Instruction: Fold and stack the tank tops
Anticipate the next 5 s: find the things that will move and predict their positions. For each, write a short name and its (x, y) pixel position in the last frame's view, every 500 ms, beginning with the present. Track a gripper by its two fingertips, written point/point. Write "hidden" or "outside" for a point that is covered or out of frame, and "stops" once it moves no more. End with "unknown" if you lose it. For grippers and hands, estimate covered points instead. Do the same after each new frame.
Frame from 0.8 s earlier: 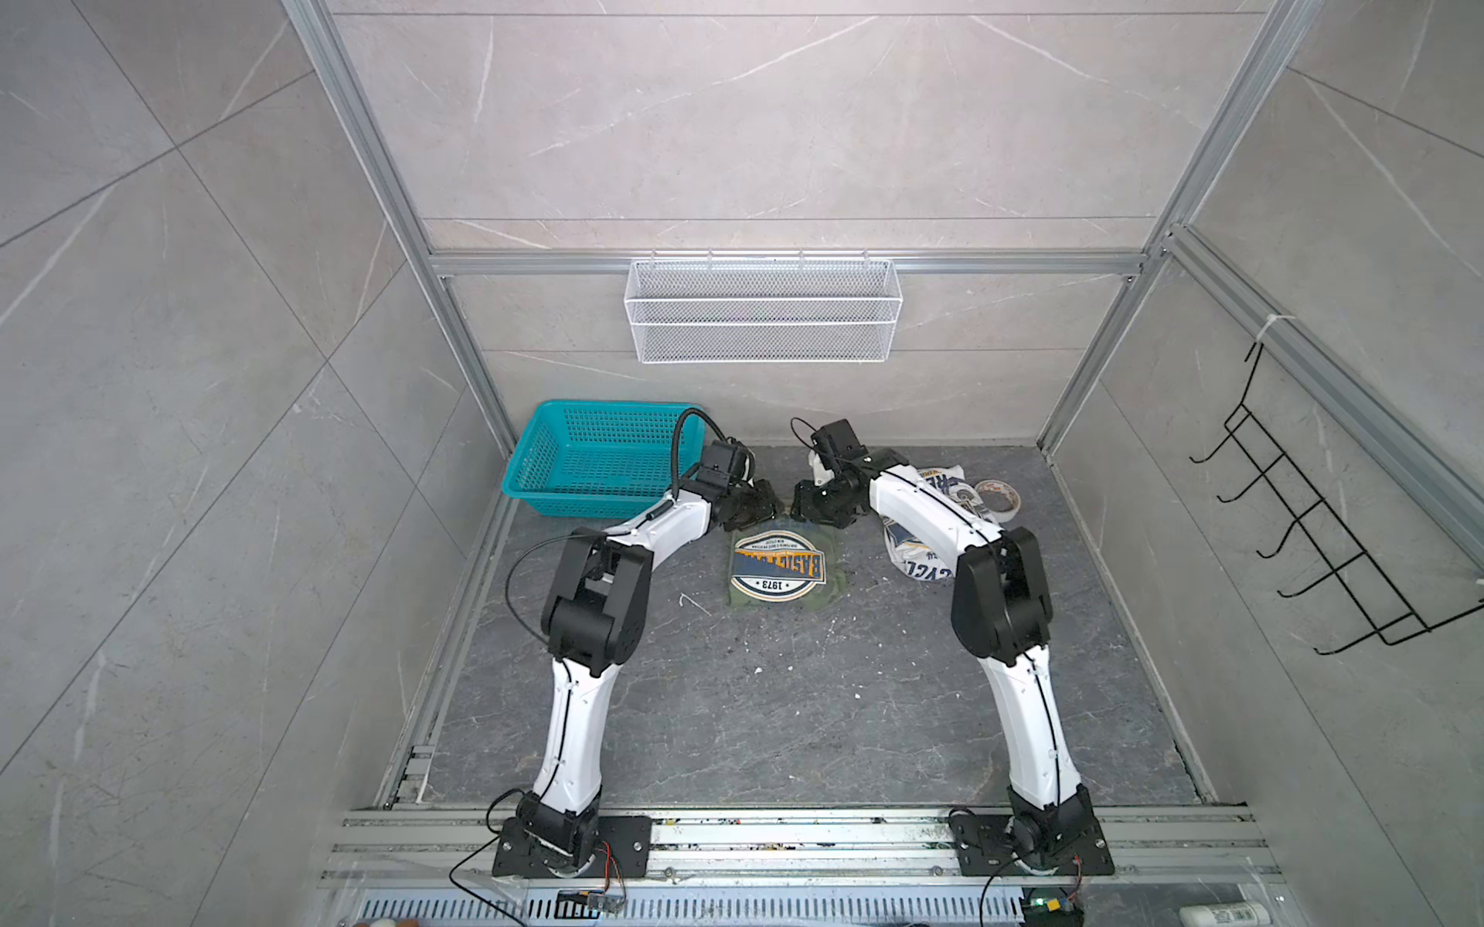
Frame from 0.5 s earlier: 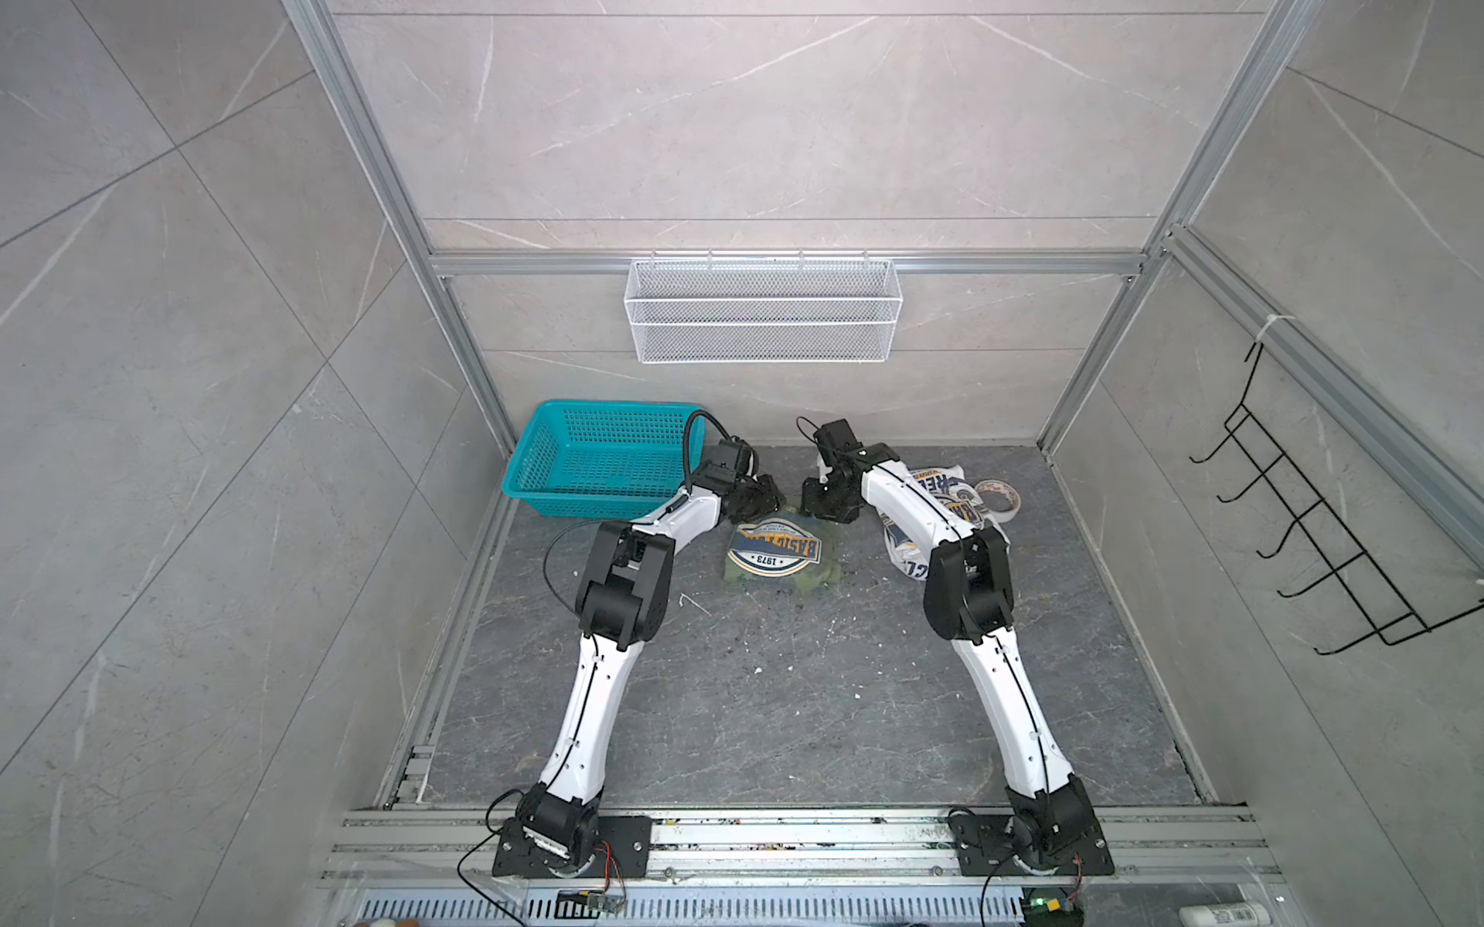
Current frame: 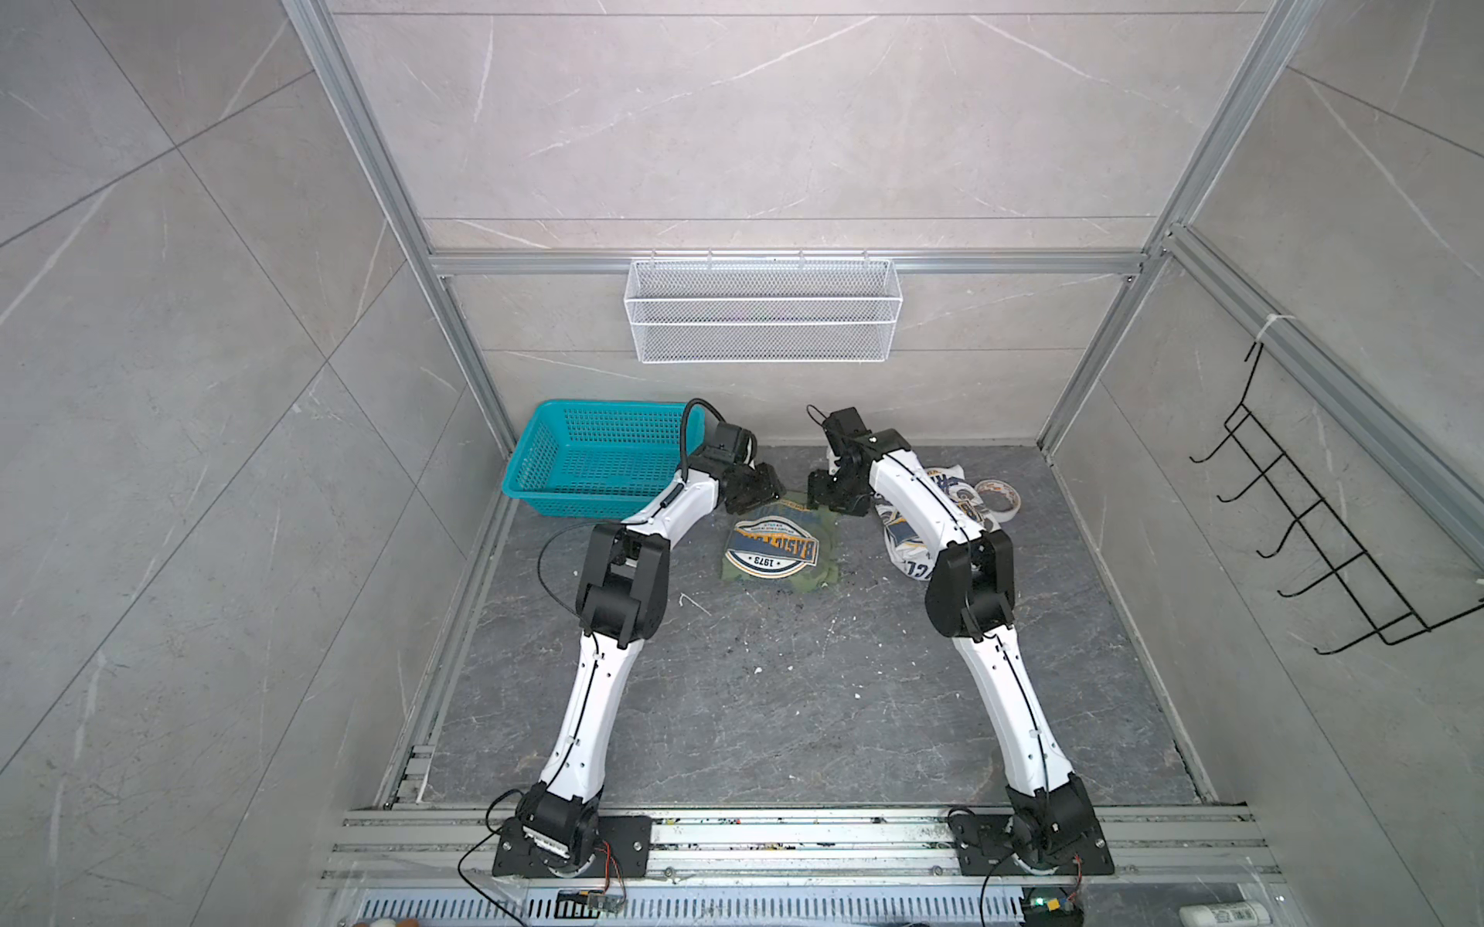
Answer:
green printed tank top: (781, 545) (781, 542) (782, 540) (788, 542) (802, 546) (839, 523) (876, 491) (908, 470) (921, 479) (931, 497) (939, 512)
robot's left gripper: (770, 490)/(790, 482) (734, 499)/(762, 488) (729, 545)/(755, 532) (755, 551)/(774, 540) (789, 561)/(792, 558) (833, 534)/(835, 533) (882, 497)/(884, 495) (916, 465)/(918, 464) (916, 492)/(918, 491) (916, 507)/(918, 507) (923, 521)/(937, 517)
robot's right gripper: (809, 505)/(839, 509) (815, 539)/(857, 554) (802, 549)/(839, 572) (796, 548)/(821, 567) (824, 564)/(831, 567) (861, 527)/(867, 528) (897, 487)/(902, 487) (922, 453)/(928, 453) (919, 488)/(925, 488) (948, 501)/(955, 502) (967, 499)/(1005, 508)

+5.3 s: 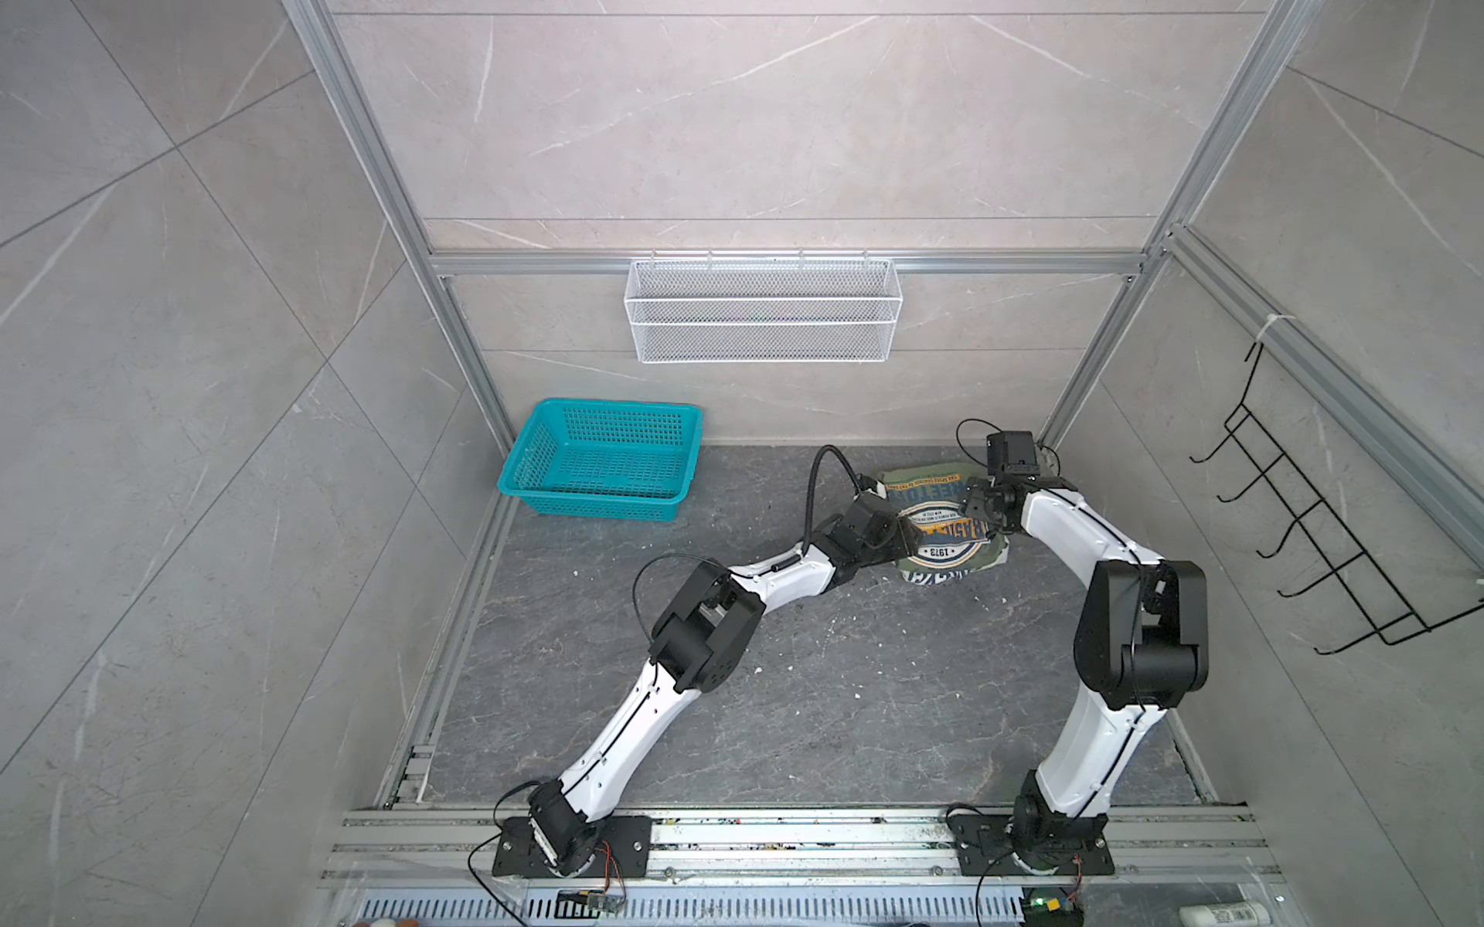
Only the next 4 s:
robot's left gripper: (906, 533)/(929, 526) (882, 518)/(911, 513) (808, 554)/(837, 551) (713, 555)/(747, 549) (579, 576)/(642, 564) (545, 607)/(603, 598) (555, 584)/(610, 577) stops
robot's right gripper: (974, 503)/(1018, 515) (957, 514)/(999, 534) (932, 522)/(974, 539) (938, 512)/(989, 532) (960, 551)/(1015, 571) (962, 581)/(1019, 595) (942, 566)/(998, 570) stops

